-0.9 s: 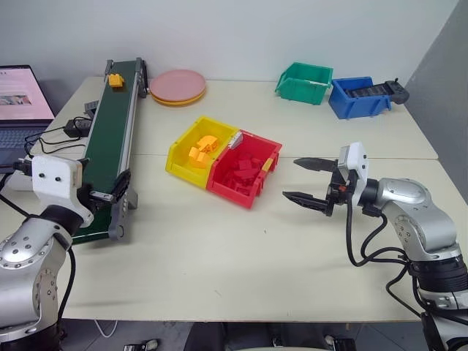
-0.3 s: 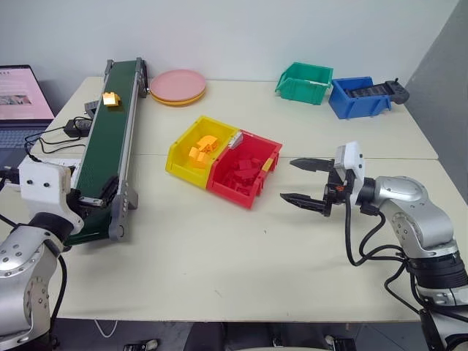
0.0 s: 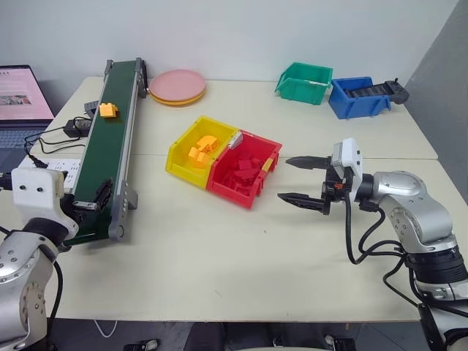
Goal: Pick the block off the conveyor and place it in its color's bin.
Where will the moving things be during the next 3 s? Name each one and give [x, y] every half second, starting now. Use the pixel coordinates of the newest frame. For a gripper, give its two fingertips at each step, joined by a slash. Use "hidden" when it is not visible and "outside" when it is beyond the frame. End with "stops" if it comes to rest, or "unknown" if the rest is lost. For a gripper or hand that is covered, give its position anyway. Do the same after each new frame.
yellow toy block: [108, 110] [104, 132] [96, 158] [90, 185] [92, 197] [167, 137] [201, 133]
left gripper: [66, 172]/[110, 179] [70, 184]/[114, 186] [71, 184]/[113, 184] [72, 187]/[107, 184] [83, 196]/[105, 193] [162, 132]/[181, 138] [197, 128]/[213, 134]
right gripper: [277, 195]/[285, 162] [273, 203]/[277, 167] [274, 213]/[275, 175] [276, 214]/[277, 176] [276, 211]/[276, 173] [284, 195]/[288, 154] [284, 181]/[295, 141]

